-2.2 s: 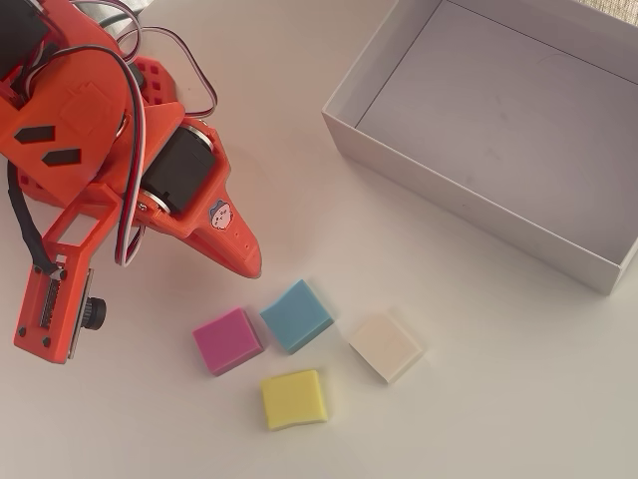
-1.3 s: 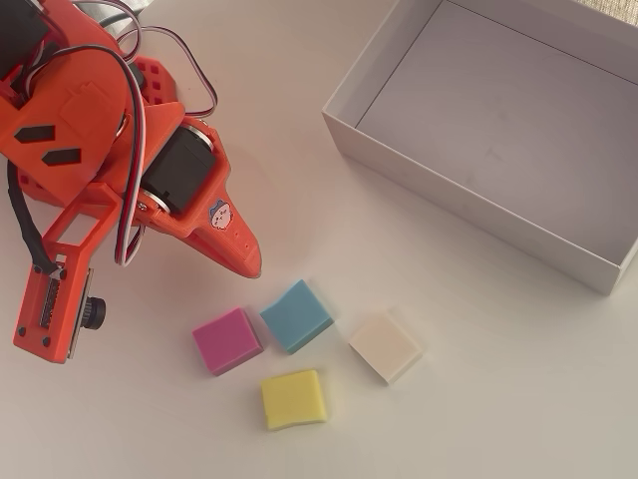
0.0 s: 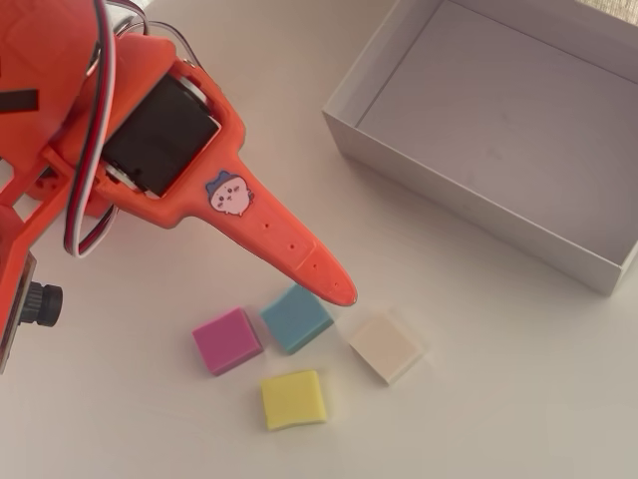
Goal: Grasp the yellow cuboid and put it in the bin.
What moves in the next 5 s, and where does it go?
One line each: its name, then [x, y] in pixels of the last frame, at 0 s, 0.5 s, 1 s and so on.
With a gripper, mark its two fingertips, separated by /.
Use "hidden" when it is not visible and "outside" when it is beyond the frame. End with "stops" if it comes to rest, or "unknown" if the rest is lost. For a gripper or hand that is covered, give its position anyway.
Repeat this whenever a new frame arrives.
yellow cuboid: [294, 400] [294, 400] [294, 400] [294, 400] [294, 400] [294, 400] [294, 400] [294, 400] [299, 407] [311, 449] [465, 130]
gripper: [283, 251]/[345, 294] [269, 311]/[317, 409] [253, 348]/[285, 434] [280, 376]/[317, 470] [297, 371]/[337, 462] [298, 374]/[337, 464] [284, 377]/[319, 467] [291, 373]/[322, 448] [297, 381]/[309, 408] [294, 436]/[310, 465] [451, 149]/[485, 134]

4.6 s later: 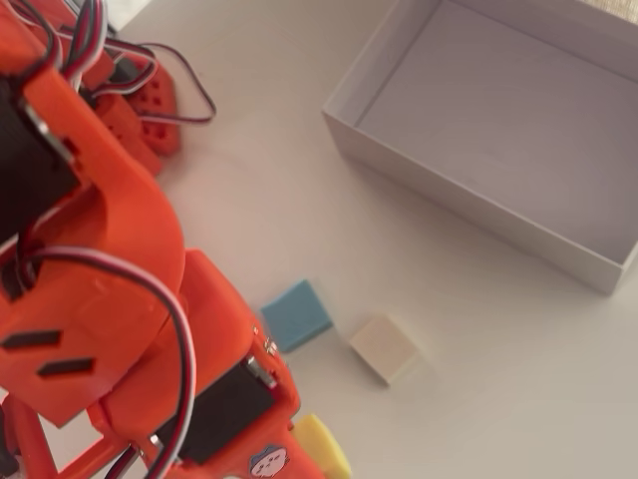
yellow cuboid: [313, 457] [503, 48] [508, 90] [513, 132] [534, 174] [546, 191] stops
gripper: [305, 443]/[322, 472] [470, 54]/[505, 29] [523, 47]/[552, 22] [482, 109]/[521, 77] [494, 118]/[585, 36] [331, 270]/[383, 203] [257, 294]/[298, 298] [254, 299]/[286, 313] [248, 292]/[248, 292] stops

